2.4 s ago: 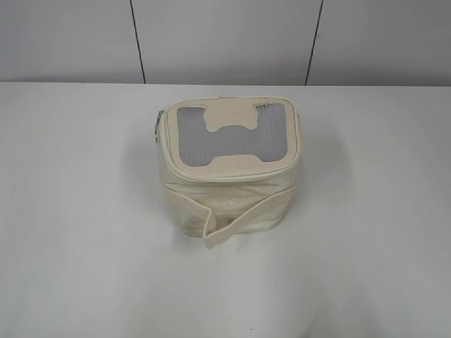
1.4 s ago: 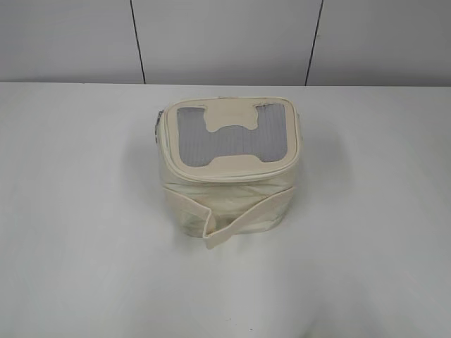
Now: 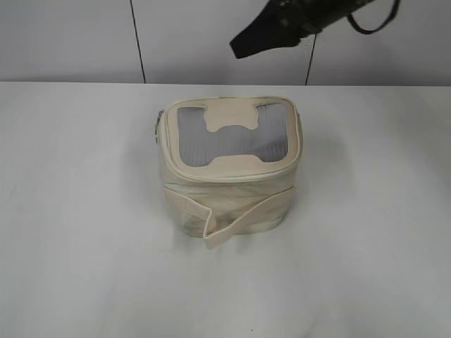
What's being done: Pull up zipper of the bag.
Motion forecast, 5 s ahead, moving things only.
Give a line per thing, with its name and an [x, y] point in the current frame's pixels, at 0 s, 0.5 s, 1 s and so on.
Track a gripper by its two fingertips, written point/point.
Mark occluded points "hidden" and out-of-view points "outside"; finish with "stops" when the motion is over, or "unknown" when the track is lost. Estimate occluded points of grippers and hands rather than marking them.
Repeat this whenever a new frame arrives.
metal ring zipper pull: [157, 127] [157, 127] [157, 127] [156, 127] [155, 126] [155, 126] [155, 125] [156, 123] [154, 123] [151, 123] [182, 140]
robot's left gripper: outside outside outside outside [84, 90]/[99, 100] [125, 113]/[131, 129] [146, 124]/[151, 143] [156, 122]/[160, 139] [150, 140]/[150, 140] [139, 141]/[139, 141] [144, 180]/[144, 180]
robot's right gripper: [233, 48]/[241, 42] [193, 83]/[201, 78] [198, 103]/[204, 98] [202, 103]/[203, 102] stops

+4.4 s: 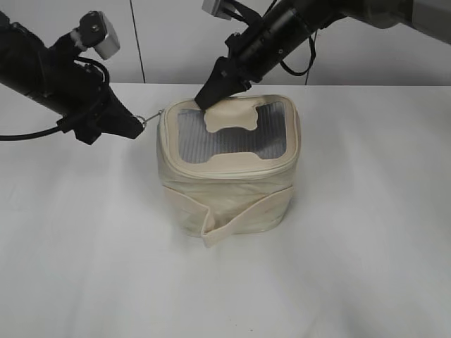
cream fabric bag with mesh lid: [228, 167] [232, 166] [235, 166] [238, 165] [231, 164] [227, 163] stops
metal ring zipper pull: [145, 120] [176, 136] [206, 153] [237, 170] [207, 180] [209, 185] [235, 186] [240, 189] [236, 190] stops
robot's left gripper: [138, 134]/[138, 134] [145, 170]/[145, 170] [181, 200]/[181, 200] [246, 184]/[246, 184] [215, 201]/[215, 201] [210, 198]/[210, 198] [245, 207]/[245, 207] [199, 212]/[208, 227] [132, 85]/[144, 92] [213, 42]/[226, 49] [241, 80]/[253, 90]
robot's right gripper: [201, 102]/[202, 102] [201, 102]/[202, 101] [201, 102]/[202, 101] [202, 103]/[203, 102] [202, 101]/[204, 102] [195, 100]/[197, 100] [190, 102]/[192, 102] [195, 93]/[211, 95] [276, 60]/[289, 68] [306, 134]/[319, 133] [306, 145]/[320, 140]

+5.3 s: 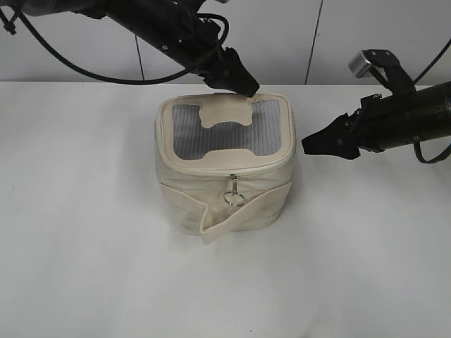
robot's left gripper: [245, 82]/[257, 93] [248, 98]/[253, 102] [249, 101]/[250, 102] [249, 101]/[250, 102] [249, 101]/[250, 102] [248, 101]/[249, 102] [248, 101]/[249, 102] stops
robot's right gripper: [306, 145]/[320, 139] [306, 143]/[320, 137] [303, 137]/[318, 129] [290, 151]/[304, 145] [278, 133]/[293, 126] [279, 140]/[279, 140] [294, 153]/[294, 153] [316, 181]/[316, 181] [292, 149]/[311, 141] [275, 126]/[290, 120] [294, 137]/[294, 136]

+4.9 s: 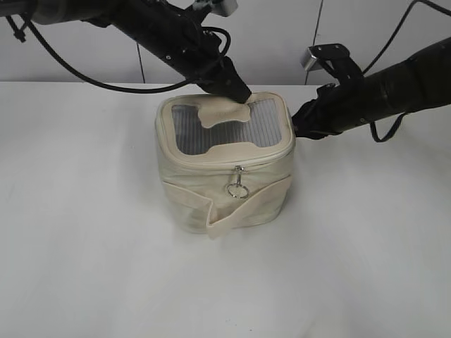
metal ring zipper pull: [238, 184] [240, 184] [241, 184] [225, 180] [217, 184] [219, 189] [219, 188] [220, 188] stops
metal ring zipper pull: hidden [301, 141] [287, 171] [234, 180] [227, 185] [235, 191] stops
robot's left gripper: [245, 99]/[246, 100] [246, 99]/[247, 100] [246, 98]/[248, 99] [255, 100]/[257, 101] [252, 97]/[260, 100] [216, 68]/[228, 70] [71, 92]/[88, 98] outside stops
robot's right gripper: [283, 130]/[283, 130] [311, 152]/[311, 152] [297, 188]/[298, 187] [219, 200]/[220, 200] [200, 215]/[217, 205] [255, 223]/[284, 212] outside outside stops

